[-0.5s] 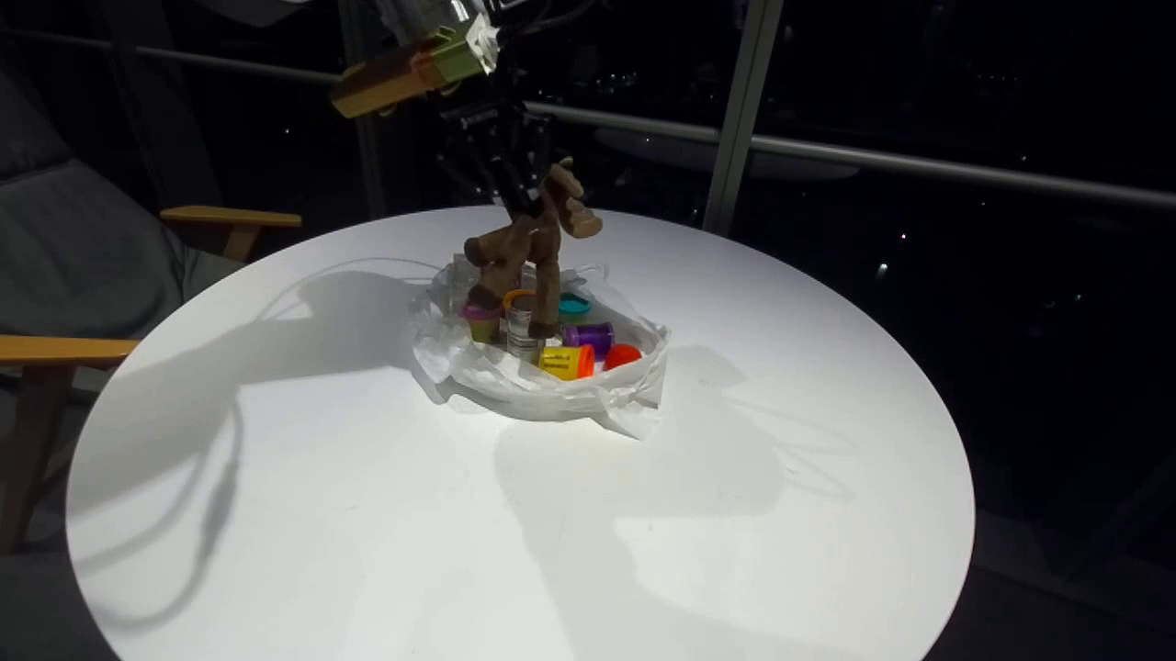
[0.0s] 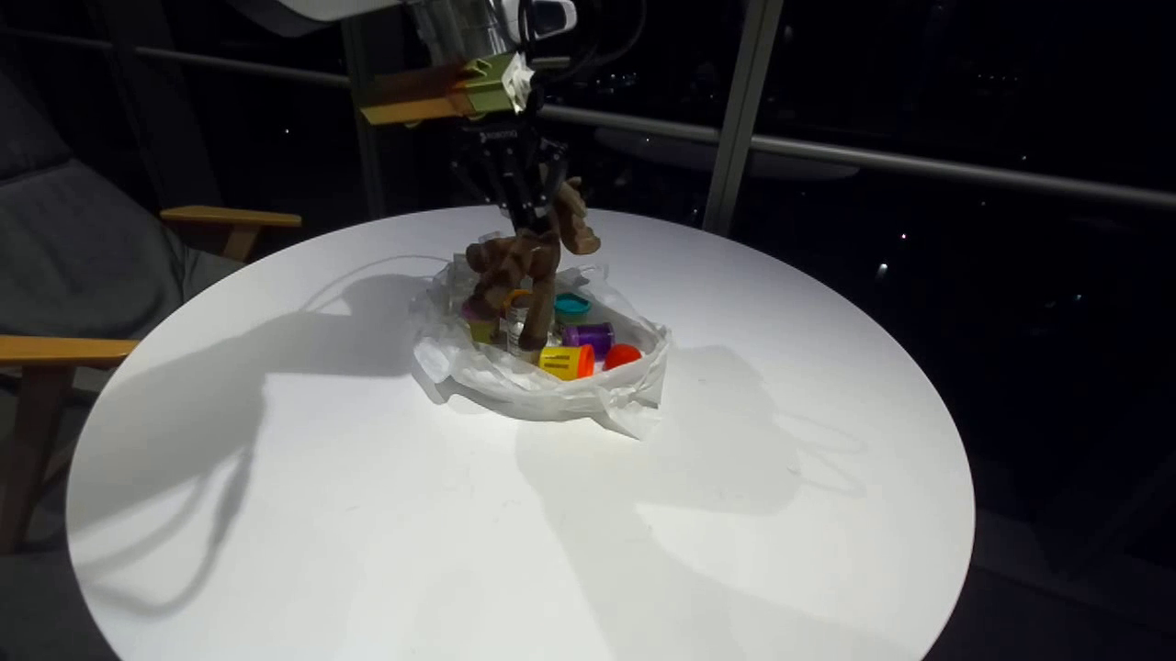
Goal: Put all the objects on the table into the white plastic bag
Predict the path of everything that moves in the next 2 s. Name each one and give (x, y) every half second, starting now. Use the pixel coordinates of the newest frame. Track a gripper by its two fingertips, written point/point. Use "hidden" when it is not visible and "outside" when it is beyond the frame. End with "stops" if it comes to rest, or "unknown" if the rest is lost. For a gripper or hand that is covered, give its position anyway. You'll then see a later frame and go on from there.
brown plush animal: (527, 263) (533, 284) (542, 296) (549, 303) (549, 303)
gripper: (539, 234)/(531, 235) (541, 254)/(522, 253) (564, 235)/(503, 232) (536, 207)/(475, 201) (429, 165)/(397, 157)

